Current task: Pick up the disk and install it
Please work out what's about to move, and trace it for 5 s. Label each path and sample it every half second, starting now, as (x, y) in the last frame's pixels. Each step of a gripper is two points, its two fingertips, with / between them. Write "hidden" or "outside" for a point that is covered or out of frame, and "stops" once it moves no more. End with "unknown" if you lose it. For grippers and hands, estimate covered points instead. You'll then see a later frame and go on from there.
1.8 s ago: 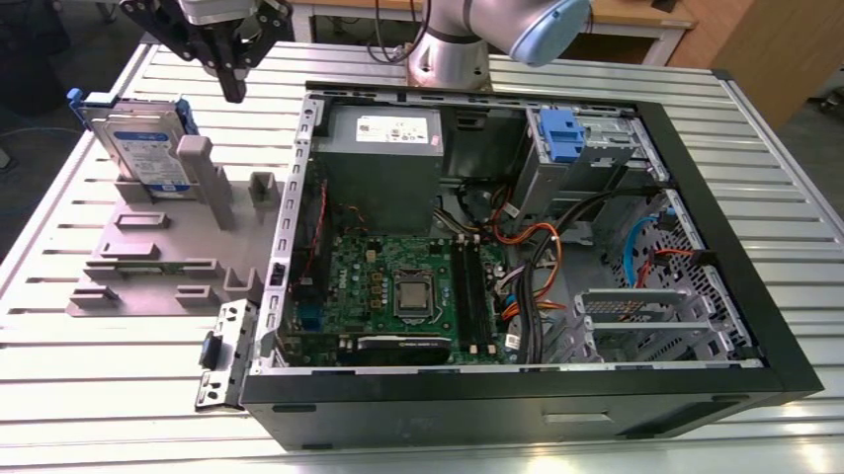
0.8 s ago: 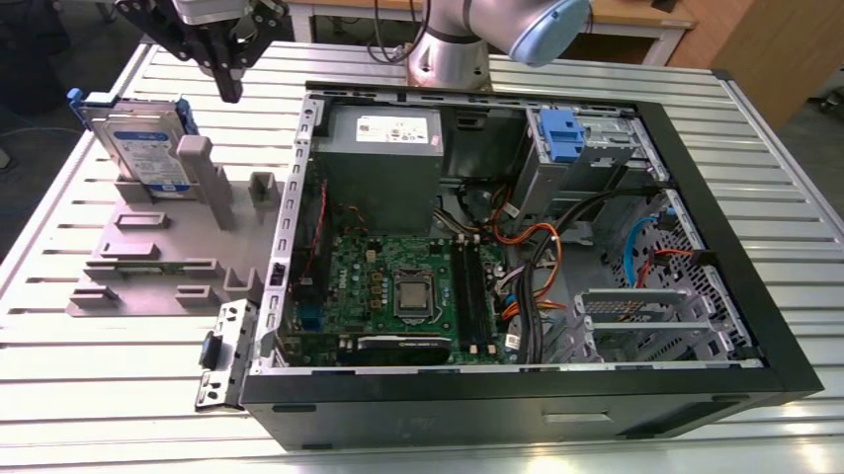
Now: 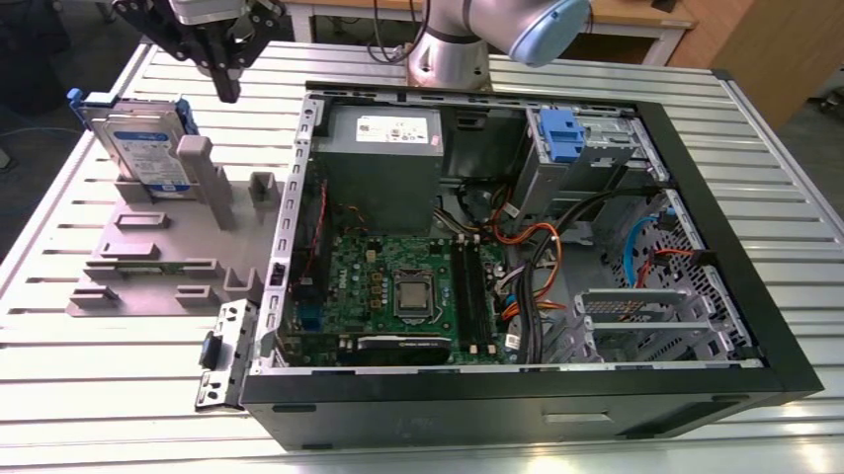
gripper: (233, 96)/(232, 96) (231, 96)/(231, 96) (230, 96)/(230, 96) (228, 96)/(228, 96) (227, 96)/(227, 96) (225, 96)/(225, 96) (223, 96)/(223, 96) (222, 96)/(221, 96) stops

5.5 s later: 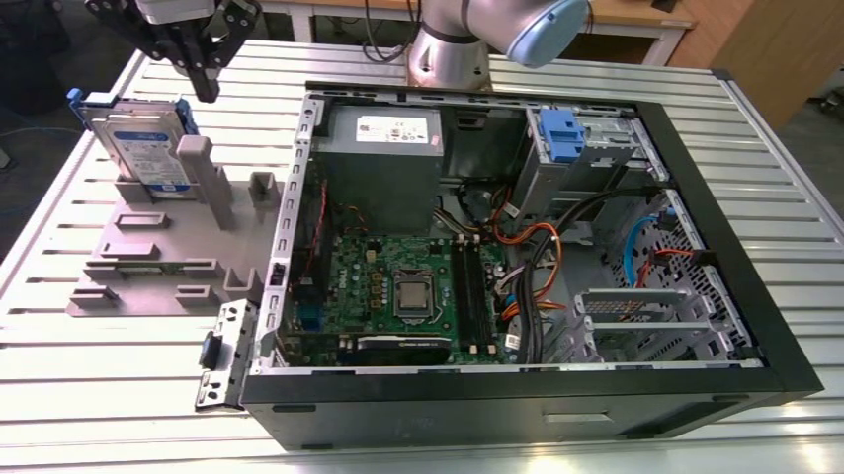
gripper: (212, 96)/(211, 96) (211, 96)/(210, 96) (209, 94)/(208, 94) (203, 92)/(203, 92) (194, 91)/(193, 91) (189, 91)/(189, 91) (188, 91)/(187, 90) (184, 90)/(183, 90) (179, 90)/(178, 90) stops

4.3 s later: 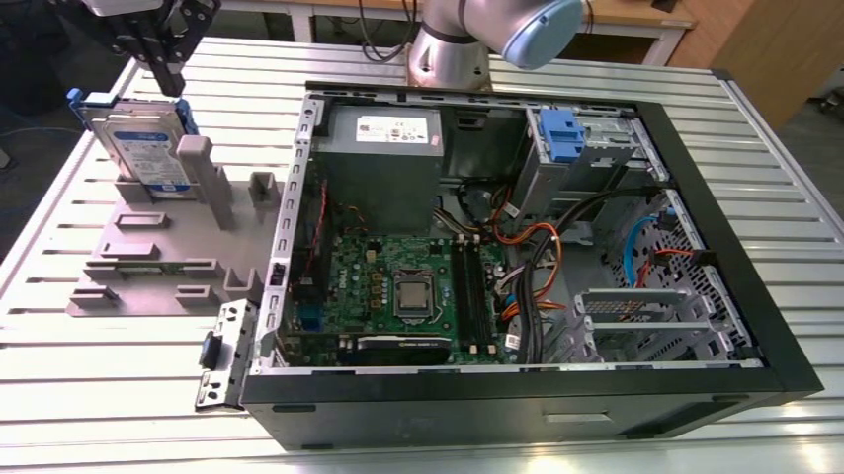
gripper: (177, 90)/(176, 90) (176, 90)/(175, 90) (175, 90)/(174, 90) (173, 90)/(173, 90) (172, 90)/(172, 90) (171, 90)/(171, 90) (170, 90)/(169, 89) (165, 87)/(165, 87) (156, 86)/(156, 86) stops

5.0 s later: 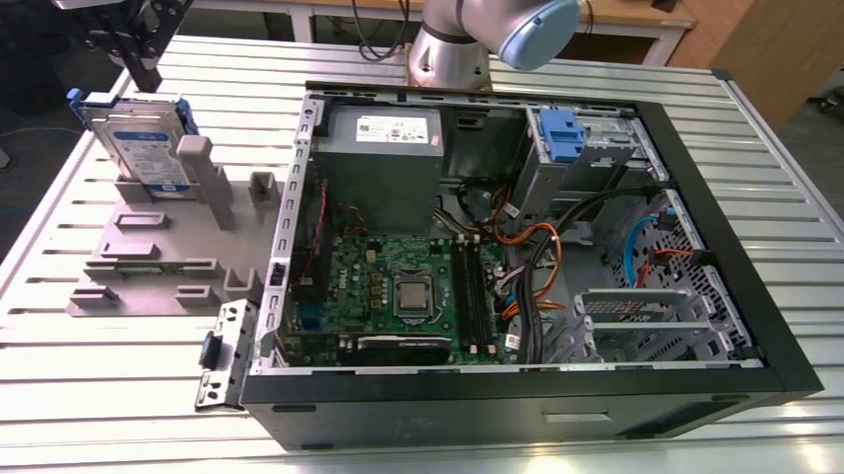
gripper: (153, 86)/(153, 86) (152, 86)/(152, 86) (150, 86)/(149, 86) (149, 86)/(148, 86) (148, 86)/(148, 86) (144, 83)/(144, 83) (127, 79)/(127, 79) (106, 76)/(105, 76) (90, 72)/(89, 72) (86, 67)/(86, 67) (85, 67)/(84, 67)

